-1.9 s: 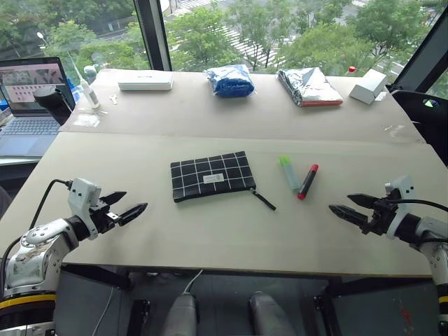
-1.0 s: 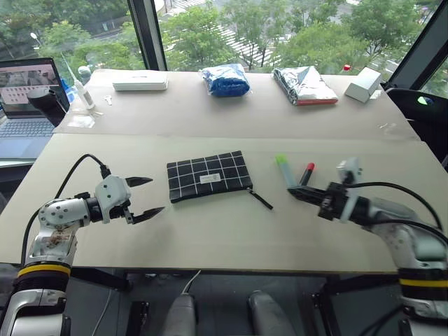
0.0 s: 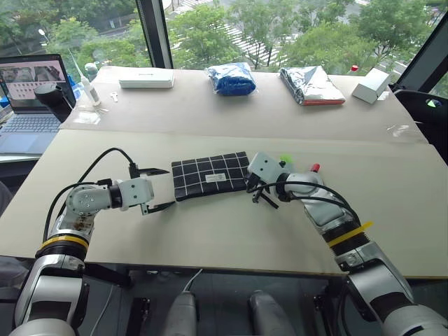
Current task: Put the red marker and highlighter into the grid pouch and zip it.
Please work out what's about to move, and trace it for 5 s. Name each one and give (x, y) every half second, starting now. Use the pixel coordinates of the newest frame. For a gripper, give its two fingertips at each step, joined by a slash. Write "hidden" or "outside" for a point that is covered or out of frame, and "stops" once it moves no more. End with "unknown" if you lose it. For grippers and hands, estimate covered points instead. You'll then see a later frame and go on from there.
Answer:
black grid pouch: (211, 176) (213, 176) (214, 175) (209, 171) (201, 166) (204, 162) (206, 159) (205, 159) (208, 160) stops
left gripper: (169, 172)/(175, 202) (179, 173)/(184, 199) (188, 174)/(192, 196) (192, 181)/(193, 191) (186, 181)/(185, 185) (189, 179)/(189, 182) (190, 177)/(190, 180) (189, 177)/(190, 179) (190, 176)/(191, 179) (193, 176)/(193, 178) (195, 174)/(195, 177)
right gripper: (245, 177)/(244, 180) (247, 178)/(246, 181) (248, 179)/(247, 182) (255, 165)/(248, 171) (265, 142)/(250, 152) (261, 155)/(243, 166) (258, 162)/(241, 175) (251, 170)/(245, 175) (228, 175)/(226, 177) (197, 183)/(195, 186) (206, 178)/(192, 195)

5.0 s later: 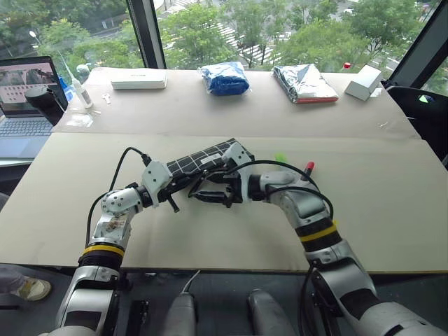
black grid pouch: (211, 159) (213, 157) (216, 155) (218, 155) (218, 155) (217, 155) (217, 155) (216, 155) (219, 157) (224, 160) (224, 160)
red-capped black marker: (305, 180) (305, 180) (305, 180) (305, 180) (305, 180) (309, 182) (311, 180) (310, 140) (273, 166) (260, 164) (244, 166)
left gripper: (195, 174)/(195, 177) (196, 170)/(197, 173) (198, 167)/(199, 169) (200, 167)/(202, 169) (200, 167)/(202, 170) (200, 167)/(202, 170) (200, 167)/(202, 170) (199, 167)/(200, 170) (201, 167)/(203, 170) (206, 171)/(207, 173) (207, 173)/(208, 176)
right gripper: (206, 178)/(192, 195) (267, 175)/(251, 184) (318, 173)/(301, 174) (316, 170)/(299, 171) (312, 175)/(295, 176) (316, 179)/(300, 181) (314, 180)/(307, 181) (312, 139)/(307, 144) (276, 162)/(273, 171) (262, 160)/(260, 168) (240, 163)/(238, 172)

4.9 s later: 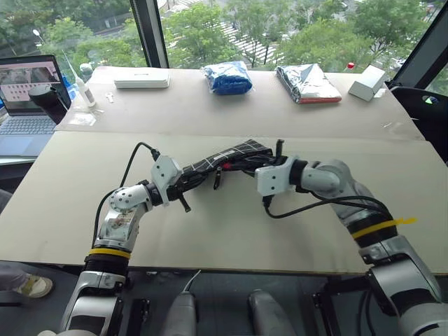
black grid pouch: (225, 159) (221, 166) (220, 169) (221, 167) (223, 166) (223, 165) (223, 165) (225, 166) (229, 166) stops
green highlighter: hidden (286, 171) (286, 171) (286, 171) (286, 171) (283, 169) (276, 166) (268, 171) (263, 169) (235, 171) hidden
right gripper: (244, 162)/(242, 170) (222, 167)/(221, 179) (230, 169)/(226, 180) (259, 167)/(248, 177) (287, 166)/(271, 174) (289, 166)/(277, 174) (282, 163)/(275, 175) (273, 165)/(268, 179) (266, 162)/(263, 176) (232, 166)/(229, 179) (252, 160)/(246, 179)

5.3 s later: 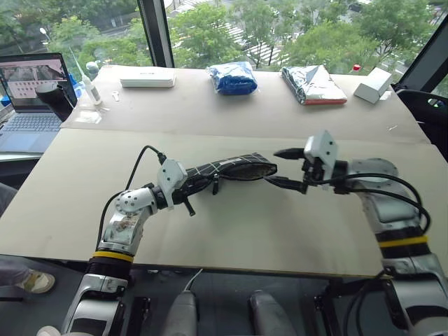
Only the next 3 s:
black grid pouch: (230, 169) (228, 169) (234, 170) (234, 169) (235, 170) (238, 171) (241, 173)
right gripper: (274, 154)/(264, 178) (262, 203)/(251, 218) (212, 183)/(199, 198) (216, 186)/(213, 189) (270, 182)/(268, 184) (301, 188)/(296, 195) (326, 199)/(315, 211)

